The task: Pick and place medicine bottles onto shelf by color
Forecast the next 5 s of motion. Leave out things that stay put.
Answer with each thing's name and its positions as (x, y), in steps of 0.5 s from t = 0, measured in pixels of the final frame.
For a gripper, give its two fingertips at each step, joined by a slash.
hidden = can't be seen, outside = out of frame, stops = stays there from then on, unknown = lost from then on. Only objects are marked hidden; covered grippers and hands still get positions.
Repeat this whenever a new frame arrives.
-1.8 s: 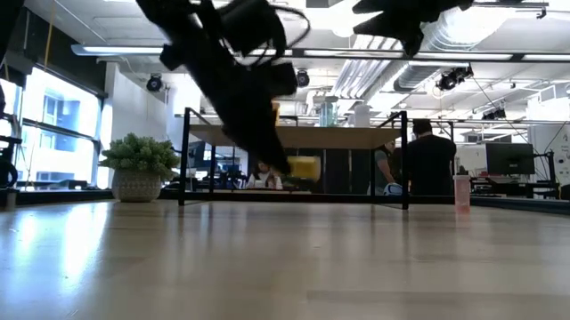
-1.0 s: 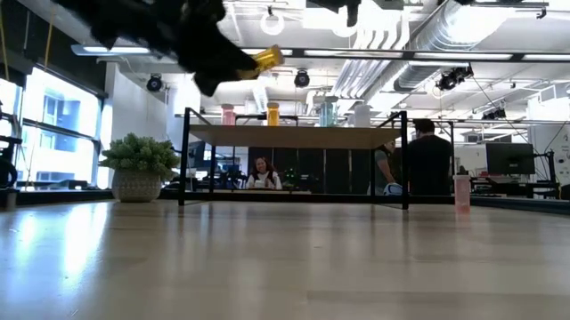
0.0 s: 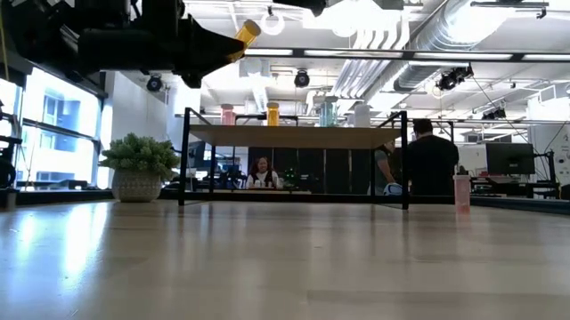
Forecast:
amber medicine bottle: (242, 41) (241, 29) (240, 24) (239, 21) (238, 19) (238, 18) (239, 20) (239, 21) (239, 22) (246, 30) (253, 44)
robot's left gripper: (244, 53)/(244, 48) (244, 42)/(243, 36) (243, 38)/(242, 31) (242, 30)/(240, 23) (242, 31)/(239, 24) (242, 30)/(240, 23) (242, 30)/(240, 23) (243, 31)/(240, 24) (243, 32)/(240, 25) (243, 39)/(242, 30) (243, 55)/(244, 43)
robot's right gripper: outside outside/(266, 1) outside outside outside/(242, 9) outside/(246, 2) outside/(241, 15) outside/(239, 12) (238, 1)/(239, 11) (240, 5)/(241, 15) (245, 22)/(247, 31)

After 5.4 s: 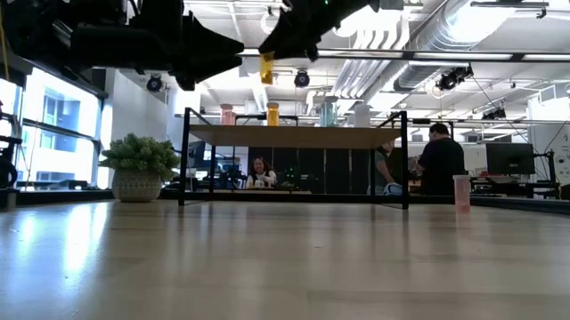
amber medicine bottle: (266, 68) (272, 80) (273, 94) (271, 111) stops
robot's left gripper: (242, 60)/(244, 49) (241, 63)/(244, 54) (241, 64)/(244, 55) (241, 66)/(244, 58) (241, 67)/(244, 58) (241, 67)/(244, 58) (241, 67)/(244, 59) (241, 69)/(244, 60) (232, 71)/(233, 61) (195, 69)/(184, 51) (139, 53)/(103, 22)
robot's right gripper: (259, 51)/(263, 57) (269, 71)/(274, 77) (262, 89)/(268, 95) (263, 97)/(269, 102) (262, 104)/(269, 109) (264, 105)/(271, 109) (262, 100)/(271, 106) (263, 84)/(271, 91) (275, 58)/(281, 67) (289, 34)/(288, 47) (318, 46)/(315, 56)

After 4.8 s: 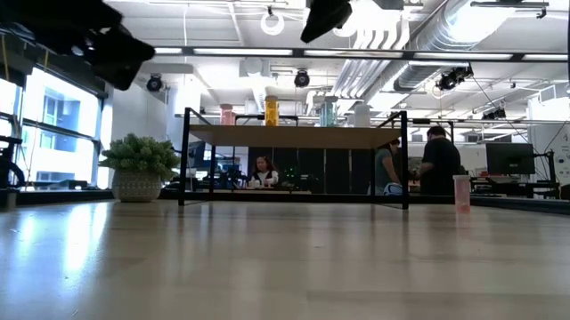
robot's left gripper: (158, 53)/(129, 24) (134, 51)/(96, 19) (137, 54)/(101, 24) (142, 56)/(109, 28) stops
robot's right gripper: (310, 27)/(305, 42) (346, 70)/(343, 73) (408, 118)/(406, 113) (451, 123)/(454, 122) (446, 107)/(460, 113) (444, 131)/(462, 134) (449, 144)/(468, 147) (450, 157)/(469, 160) (454, 173)/(474, 175) (449, 174)/(469, 176) (451, 177)/(471, 179)

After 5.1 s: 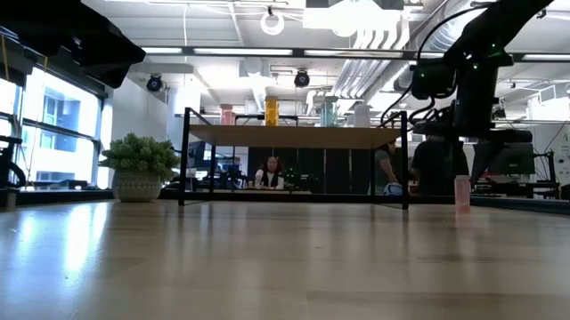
pink medicine bottle: (462, 194) (464, 194) (469, 178) (461, 139) (429, 88) (385, 63) (317, 59) (275, 59) (250, 61) (225, 64) (226, 65)
robot's left gripper: (142, 56)/(108, 30) (143, 56)/(111, 30) (144, 56)/(113, 31) (153, 62)/(126, 38) (154, 62)/(127, 38) (164, 66)/(140, 39) (180, 60)/(158, 29) (184, 65)/(164, 31) (196, 79)/(178, 42) (220, 82)/(203, 45) (234, 101)/(217, 63)
robot's right gripper: (452, 180)/(472, 182) (454, 182)/(470, 184) (457, 176)/(468, 177) (459, 134)/(469, 135) (428, 76)/(437, 81) (388, 43)/(395, 52) (322, 38)/(328, 52) (268, 37)/(273, 54) (241, 42)/(246, 60) stops

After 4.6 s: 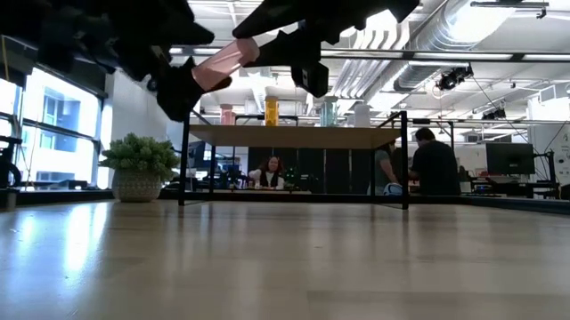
pink medicine bottle: (225, 64) (226, 65) (227, 65) (227, 64) (226, 62) (227, 60) (223, 46) (207, 35) (192, 48) (192, 55) (193, 60)
robot's left gripper: (227, 84)/(210, 46) (234, 100)/(217, 63) (233, 96)/(220, 70) (230, 91)/(223, 77) (227, 84)/(218, 69) (228, 83)/(220, 69) (231, 77)/(226, 67) (217, 45)/(216, 38) (194, 60)/(196, 55) (195, 71)/(198, 68) (199, 73)/(202, 70)
robot's right gripper: (237, 41)/(241, 60) (238, 43)/(243, 62) (238, 43)/(243, 62) (238, 44)/(243, 62) (236, 43)/(241, 61) (230, 32)/(238, 65) outside/(230, 10) outside outside outside outside

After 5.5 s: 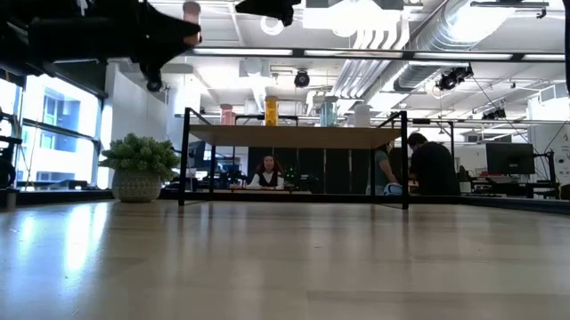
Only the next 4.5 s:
pink medicine bottle: (191, 24) (184, 1) hidden hidden hidden hidden (228, 11) (234, 32) (239, 53) (225, 44)
robot's left gripper: (203, 42)/(202, 35) (196, 8)/outside outside outside outside (234, 12)/(234, 3) (231, 54)/(230, 39) (211, 67)/(207, 53) (196, 30)/(182, 6) (209, 41)/(192, 16)
robot's right gripper: outside/(238, 10) outside outside outside outside outside (222, 6)/(224, 13) (247, 38)/(250, 45) (231, 58)/(234, 66) (215, 47)/(219, 56)

